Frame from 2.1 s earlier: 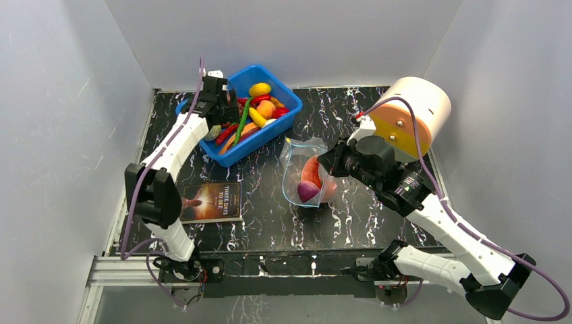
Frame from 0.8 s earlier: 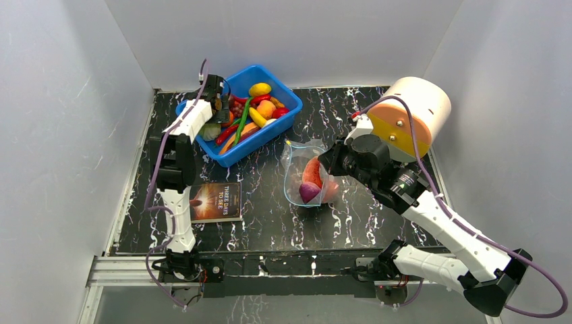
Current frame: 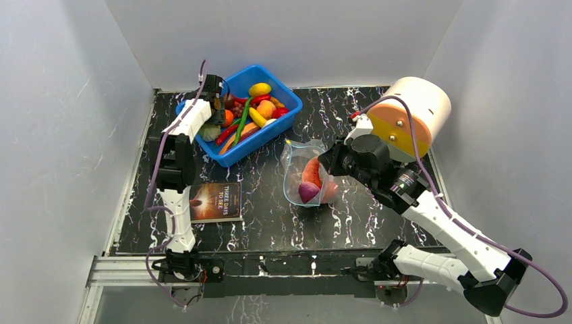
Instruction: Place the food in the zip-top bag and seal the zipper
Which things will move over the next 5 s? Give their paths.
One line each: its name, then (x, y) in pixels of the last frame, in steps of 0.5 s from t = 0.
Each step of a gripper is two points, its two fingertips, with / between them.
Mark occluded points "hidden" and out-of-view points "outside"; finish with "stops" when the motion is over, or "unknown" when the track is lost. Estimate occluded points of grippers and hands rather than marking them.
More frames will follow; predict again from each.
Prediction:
clear zip-top bag: (307, 174) (306, 174) (306, 174) (305, 175) (303, 175) (299, 176) (299, 178) stops
green cabbage: (210, 132) (210, 127) (216, 124) (231, 130) (248, 135) (256, 138) (273, 147) (277, 161) (275, 169) (276, 169) (282, 178)
purple onion: (308, 192) (308, 192) (307, 192) (307, 192) (304, 192) (301, 191) (299, 192) (297, 190) (293, 188) (293, 188) hidden
orange-red oblong toy food: (312, 174) (311, 174) (310, 175) (310, 178) (308, 180) stops
robot's left gripper: (202, 124)/(216, 124) (203, 123)/(217, 122) (209, 120)/(223, 118) (225, 126)/(238, 123) (240, 132)/(249, 129) (250, 136)/(256, 132) (269, 147)/(274, 144) (269, 161)/(277, 158) (268, 166)/(277, 163) (266, 164)/(279, 161) (260, 161)/(274, 159)
robot's right gripper: (319, 157)/(319, 157) (319, 157)/(319, 157) (318, 159)/(318, 159) (314, 159)/(314, 159) (305, 158)/(305, 158) (299, 156)/(299, 156) stops

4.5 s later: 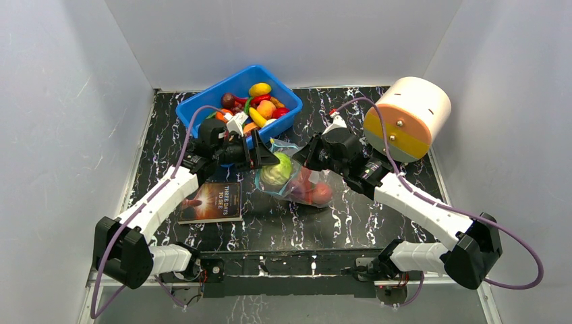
green cabbage: (276, 169) (283, 178) (289, 187) (289, 186) (289, 183) (291, 179) (292, 175) (298, 174) (305, 172) (309, 173) (311, 174)
purple onion: (293, 188) hidden hidden hidden hidden hidden (269, 179) (276, 177) (285, 175) (289, 176) (291, 177)
pinkish-red peach: (322, 193) (323, 186) (325, 179) (325, 176) (325, 174) (306, 181) (279, 191) (282, 194) (293, 195) (298, 198) (300, 199)
orange-red oblong toy food: (304, 183) (306, 180) (307, 177) (307, 176) (307, 174) (295, 174) (278, 174) (279, 179) (284, 184) (288, 188) (289, 189)
robot's left gripper: (266, 165)/(279, 161) (261, 160)/(276, 157) (260, 179)/(272, 178) (266, 187)/(273, 187) (271, 189)/(274, 189) (279, 159)/(279, 159) (278, 157)/(278, 157) (270, 148)/(281, 149) (247, 122)/(271, 122) (231, 123)/(243, 122) (231, 109)/(242, 109)
robot's right gripper: (294, 156)/(294, 156) (296, 157)/(296, 157) (298, 155)/(298, 155) (297, 150)/(297, 150) (297, 150)/(297, 150) (300, 157)/(300, 157) (307, 159)/(307, 159) (310, 158)/(310, 158) (316, 159)/(316, 159) stops

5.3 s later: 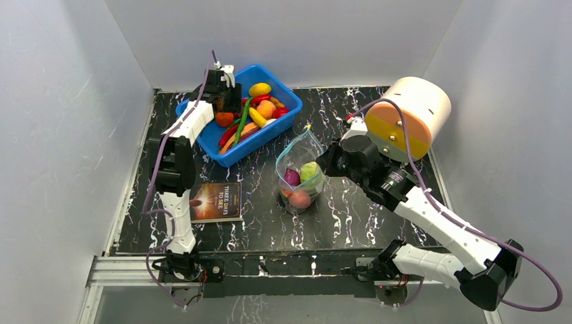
clear zip-top bag: (299, 173) (300, 173) (301, 173) (301, 173) (301, 173) (298, 173) (296, 173) (294, 172) (293, 172) (290, 172) (284, 173)
green cabbage: (311, 174) (312, 174) (312, 175) (312, 175) (311, 175) (309, 175) (306, 176) (305, 177) (305, 177) (304, 176) (293, 170)
long green chili pepper: (242, 121) (242, 121) (243, 121) (241, 120) (238, 119) (238, 119) (245, 123) (253, 116) (264, 110) (280, 128) (281, 150)
purple onion: (292, 177) (293, 177) (293, 177) (293, 177) (292, 177) (290, 178) (286, 180) (284, 178) (282, 177) (280, 178) (277, 183)
robot's left gripper: (233, 107)/(243, 107) (242, 104)/(248, 104) (247, 104)/(248, 104) (247, 107)/(248, 107) (242, 92)/(242, 92) (242, 97)/(243, 97) (243, 92)/(243, 92) (248, 84)/(248, 84) (259, 81)/(259, 81) (279, 107)/(279, 107) (278, 126)/(278, 126)
robot's right gripper: (318, 159)/(318, 159) (314, 157)/(314, 157) (314, 157)/(314, 157) (314, 157)/(314, 157) (313, 158)/(313, 158) (311, 160)/(311, 160) (300, 160)/(300, 160) (294, 156)/(294, 156) (293, 156)/(293, 156) (291, 151)/(291, 151) (291, 147)/(291, 147)

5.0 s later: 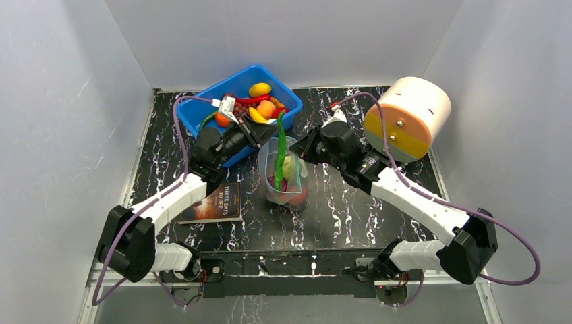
clear zip-top bag: (283, 174) (282, 172) (280, 170) (280, 172) (279, 177) (278, 179) (277, 181) (284, 178) (293, 174) (299, 177) (302, 178)
green cabbage: (291, 169) (292, 169) (292, 168) (291, 171) (288, 174) (287, 176) (287, 177) (295, 174) (307, 171) (305, 169) (304, 167)
long green chili pepper: (281, 152) (277, 153) (275, 157) (275, 167) (277, 178) (276, 181) (275, 183) (283, 178) (291, 172) (297, 174) (300, 175)
purple onion: (277, 183) (274, 182) (273, 182) (270, 182) (268, 185) (265, 188) (264, 190) (272, 186) (282, 181) (289, 188) (291, 191)
pinkish-red peach: (296, 196) (296, 195) (296, 194) (294, 196) (292, 198) (290, 200) (289, 202) (297, 200) (305, 197) (315, 193) (319, 192)
orange-red oblong toy food: (282, 191) (282, 191) (282, 191) (280, 191) (275, 190) (272, 188) (270, 185) (279, 186) (290, 186) (293, 183) (293, 180)
robot's left gripper: (279, 126)/(279, 126) (268, 114)/(268, 114) (270, 116)/(270, 116) (273, 137)/(273, 137) (273, 151)/(273, 151) (277, 157)/(277, 157) (274, 159)/(274, 159) (270, 160)/(281, 162) (261, 142)/(276, 145) (240, 130)/(255, 130) (217, 119)/(236, 116)
robot's right gripper: (292, 147)/(292, 147) (290, 144)/(290, 144) (290, 142)/(290, 142) (288, 139)/(288, 139) (286, 139)/(286, 139) (280, 141)/(280, 141) (281, 142)/(281, 142) (285, 145)/(285, 145) (302, 142)/(302, 142) (305, 144)/(305, 144) (306, 149)/(306, 149)

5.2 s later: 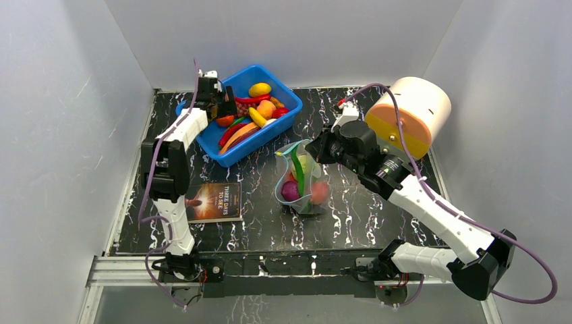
orange tangerine: (225, 117) (225, 117) (225, 117) (225, 117) (227, 114) (236, 122) (253, 136) (278, 148) (291, 166) (294, 175) (292, 177)
robot's left gripper: (214, 113)/(234, 110) (214, 111)/(230, 108) (219, 116)/(231, 114) (219, 117)/(231, 115) (221, 112)/(233, 109) (231, 122)/(242, 120) (252, 135)/(261, 136) (275, 145)/(282, 148) (288, 164)/(296, 169) (289, 171)/(299, 176) (287, 170)/(299, 176)

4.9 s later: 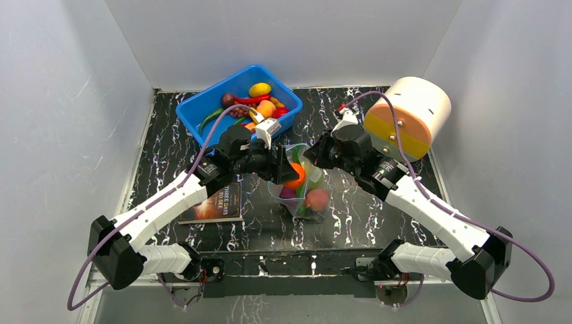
orange tangerine: (293, 175) (284, 195) (286, 198) (286, 198) (287, 198) (291, 199) stops
robot's left gripper: (287, 170)/(299, 176) (285, 167)/(299, 175) (272, 144)/(287, 149) (247, 122)/(258, 123) (236, 115)/(248, 114) (238, 110)/(248, 109) (222, 88)/(236, 89) (222, 98)/(236, 100) (222, 96)/(233, 98) (222, 98)/(232, 99) (222, 101)/(230, 101)

